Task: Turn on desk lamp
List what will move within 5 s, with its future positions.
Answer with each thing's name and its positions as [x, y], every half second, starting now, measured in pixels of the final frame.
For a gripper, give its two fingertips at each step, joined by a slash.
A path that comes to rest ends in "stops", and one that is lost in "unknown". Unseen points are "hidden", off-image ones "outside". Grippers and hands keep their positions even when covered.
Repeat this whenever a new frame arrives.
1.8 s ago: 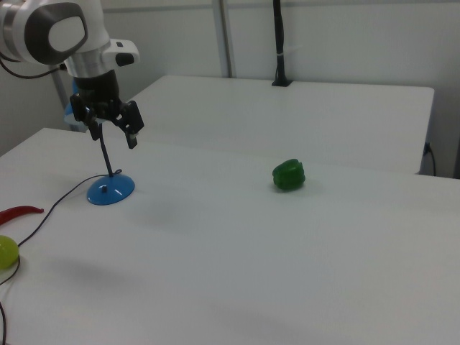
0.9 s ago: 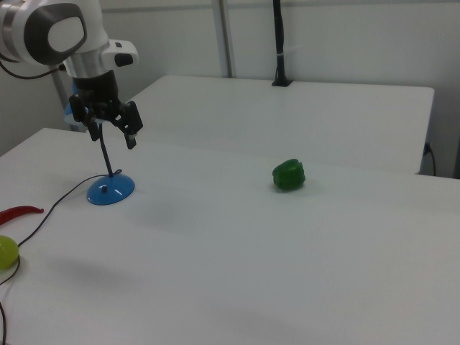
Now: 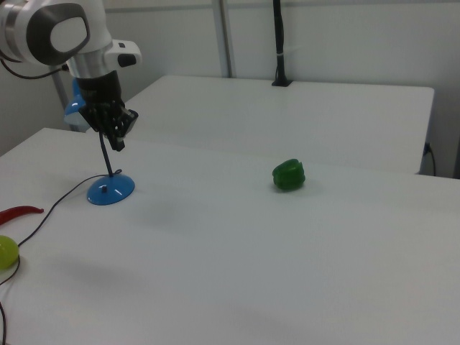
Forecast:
gripper: [130, 151]/[125, 150] [123, 155]/[123, 155] [117, 167]/[117, 167] [120, 174]/[119, 174] [117, 178]/[116, 178] [112, 181]/[112, 181] [110, 182]/[110, 182] [112, 183]/[112, 183] [113, 187]/[113, 187] stops

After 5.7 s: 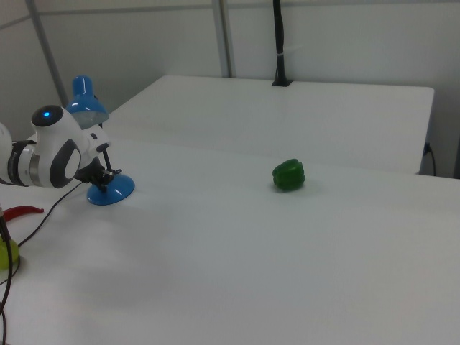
gripper: [112, 189]/[112, 189] [112, 189]/[112, 189] [113, 186]/[113, 186] [113, 186]/[113, 186] [114, 187]/[114, 187] [114, 186]/[114, 185] [117, 184]/[117, 184] [109, 194]/[107, 194] [110, 189]/[91, 188] [122, 169]/[89, 165] [137, 153]/[105, 146]

